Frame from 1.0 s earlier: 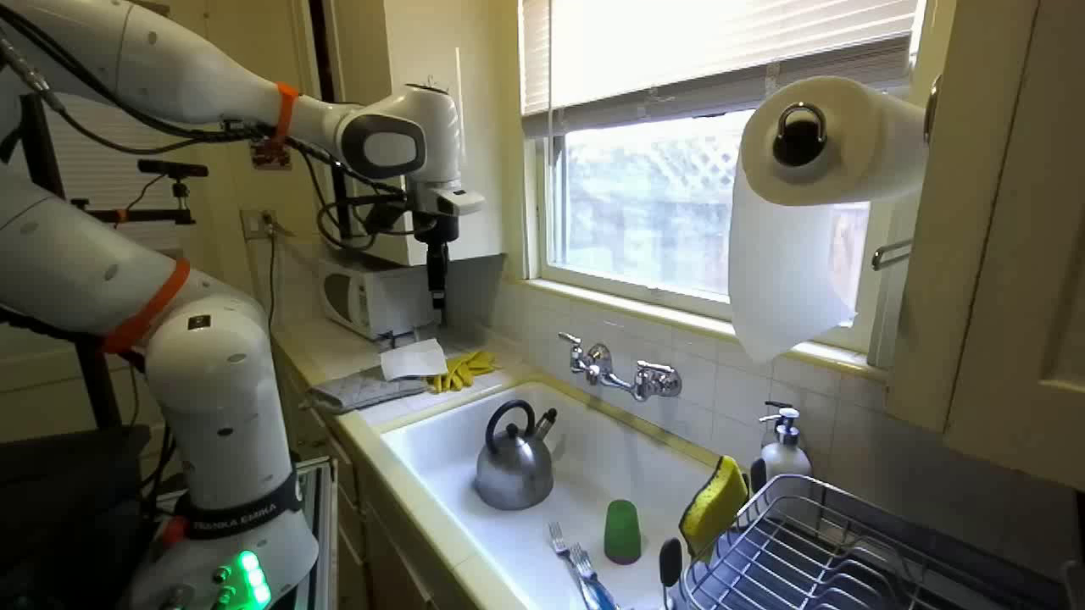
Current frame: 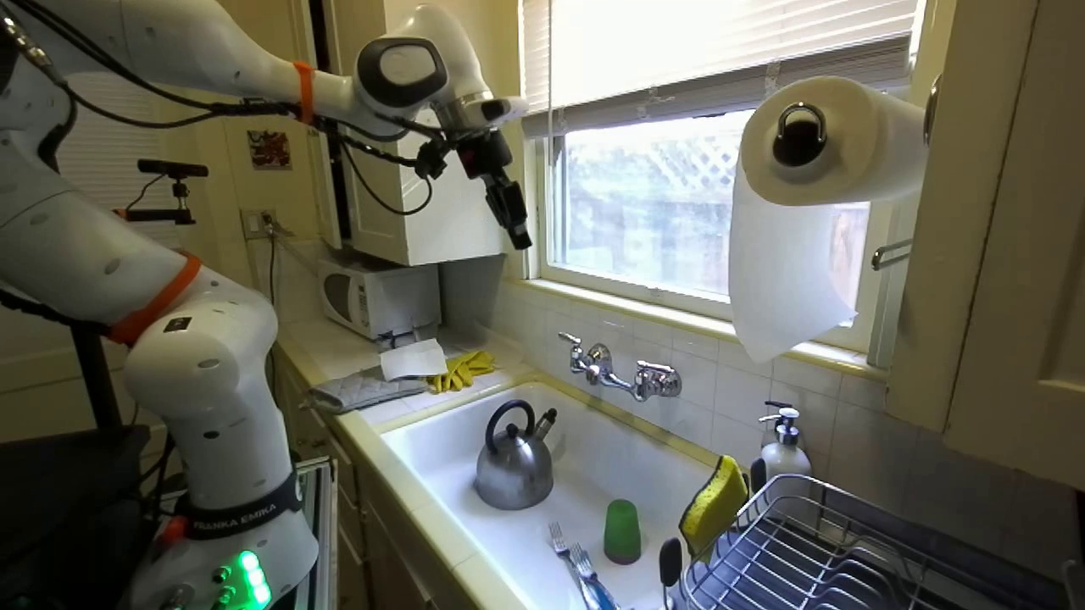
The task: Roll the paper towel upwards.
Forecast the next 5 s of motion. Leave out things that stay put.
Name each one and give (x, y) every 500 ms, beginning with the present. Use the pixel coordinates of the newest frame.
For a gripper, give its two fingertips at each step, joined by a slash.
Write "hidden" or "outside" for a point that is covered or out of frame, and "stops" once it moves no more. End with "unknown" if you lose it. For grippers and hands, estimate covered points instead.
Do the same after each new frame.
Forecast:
gripper: (530, 247)/(525, 247) (625, 169)/(624, 169) (645, 158)/(645, 159) (679, 131)/(678, 131) (727, 127)/(726, 127) (752, 135)/(751, 136) (763, 136)/(763, 136) (773, 128)/(773, 129) (793, 102)/(792, 103) (807, 90)/(807, 91) (806, 37)/(795, 61)

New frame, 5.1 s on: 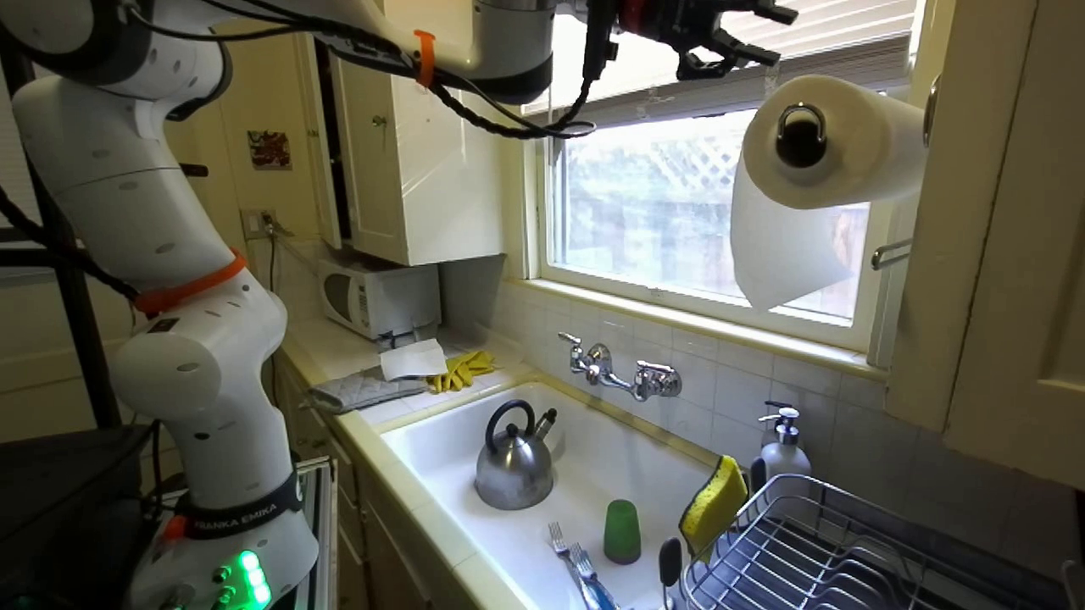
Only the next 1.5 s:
gripper: (794, 15)/(778, 54) outside/(696, 52) (638, 21)/(630, 68) (635, 24)/(627, 70)

